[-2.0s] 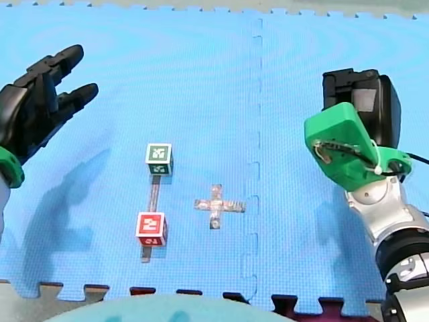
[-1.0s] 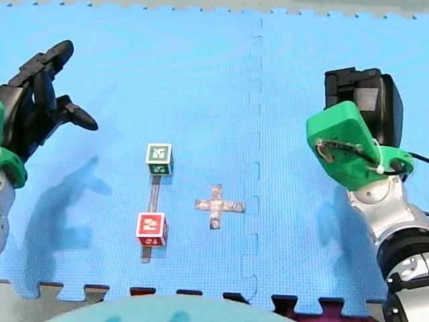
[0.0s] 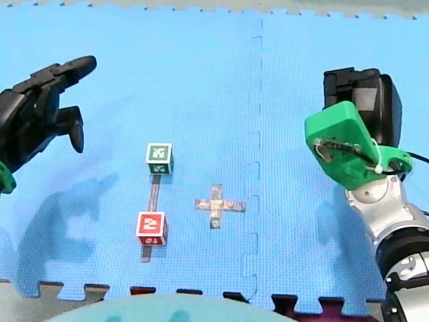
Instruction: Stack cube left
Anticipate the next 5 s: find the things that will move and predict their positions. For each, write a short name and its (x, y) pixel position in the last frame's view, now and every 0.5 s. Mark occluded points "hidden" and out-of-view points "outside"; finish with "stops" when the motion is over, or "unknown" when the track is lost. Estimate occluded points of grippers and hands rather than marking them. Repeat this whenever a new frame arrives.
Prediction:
robot's left hand: (65, 120) (59, 145) (60, 147) (60, 170) (76, 190) (90, 192) (103, 203) (98, 222) (100, 233) (113, 232) (127, 228)
robot's right hand: (315, 99) (314, 99) (316, 98) (318, 96) (318, 95) (318, 95) (319, 93) (320, 91) (320, 89) (320, 85) (320, 83)

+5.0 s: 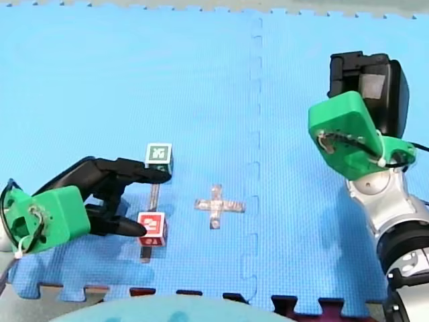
red cube with white markers: (151, 229) (151, 229) (151, 229) (151, 229) (151, 229) (151, 229) (151, 229) (151, 229) (151, 229) (157, 224) (157, 217)
robot's left hand: (127, 229) (122, 236) (101, 253) (102, 250) (122, 242) (141, 232) (135, 247) (110, 262) (112, 262) (131, 241) (133, 233)
robot's right hand: (320, 83) (321, 80) (322, 79) (324, 78) (324, 79) (325, 76) (326, 74) (327, 72) stops

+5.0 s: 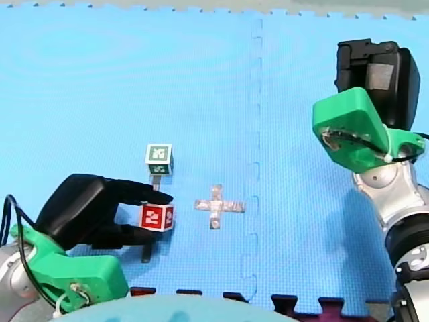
red cube with white markers: (157, 217) (153, 211) (162, 202) (169, 161) (171, 139) (180, 151) (190, 158) (196, 163) (200, 158) (205, 166) (213, 169)
robot's left hand: (133, 233) (130, 227) (139, 214) (140, 169) (138, 159) (154, 166) (163, 173) (170, 177) (172, 169) (179, 179) (185, 179)
robot's right hand: (327, 71) (326, 70) (320, 72) (311, 76) (312, 78) (311, 76) (309, 74) (306, 72) (302, 68) (294, 64) (294, 61)

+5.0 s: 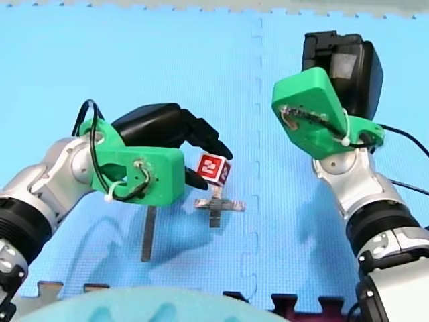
red cube with white markers: (213, 169) (213, 171) (205, 169) (205, 170) (206, 173) (212, 179) (217, 193) (216, 197) (212, 197) stops
robot's left hand: (185, 179) (185, 181) (176, 179) (174, 176) (179, 182) (186, 189) (191, 202) (189, 206) (185, 206) (183, 205) (191, 206)
robot's right hand: (294, 61) (298, 59) (313, 60) (318, 58) (318, 55) (320, 52) (319, 52) (320, 51) (321, 51) (320, 52) (317, 53)

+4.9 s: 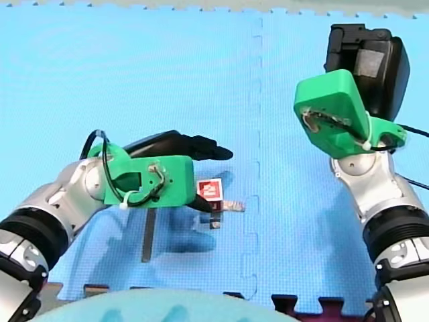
robot's left hand: (190, 205) (192, 206) (172, 184) (154, 162) (119, 141) (103, 146) (103, 126) (105, 121) (119, 128) (117, 140) (110, 143)
robot's right hand: (318, 52) (316, 53) (316, 55) (314, 57) (316, 60) (316, 62) (343, 75) (348, 74) (351, 72) stops

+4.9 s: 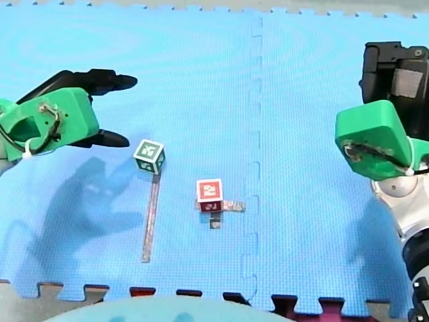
robot's left hand: (111, 143) (110, 147) (113, 152) (116, 164) (123, 176) (124, 185) (122, 190) (120, 190) (117, 191) (125, 180) (126, 174)
robot's right hand: (353, 71) (356, 73) (359, 75) (364, 75) (370, 74) (372, 78) (373, 82) (373, 86) (374, 87) (375, 91) (375, 91)

